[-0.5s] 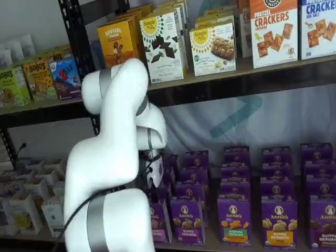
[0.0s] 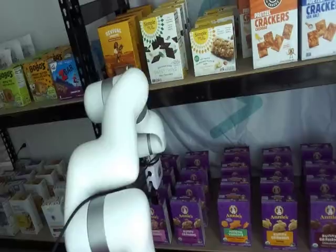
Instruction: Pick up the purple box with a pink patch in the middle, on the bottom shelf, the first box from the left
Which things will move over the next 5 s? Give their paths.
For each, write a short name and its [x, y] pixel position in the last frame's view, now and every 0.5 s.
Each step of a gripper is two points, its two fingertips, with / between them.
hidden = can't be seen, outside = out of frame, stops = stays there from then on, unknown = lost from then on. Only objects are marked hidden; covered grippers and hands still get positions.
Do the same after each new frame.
gripper: [156, 202]/[161, 186] [156, 205]/[161, 189] [155, 208]/[161, 193] [156, 214]/[161, 199] [156, 216]/[161, 201] [155, 217]/[160, 202] [154, 217]/[159, 204] [154, 218]/[158, 206] [155, 218]/[158, 209] stops

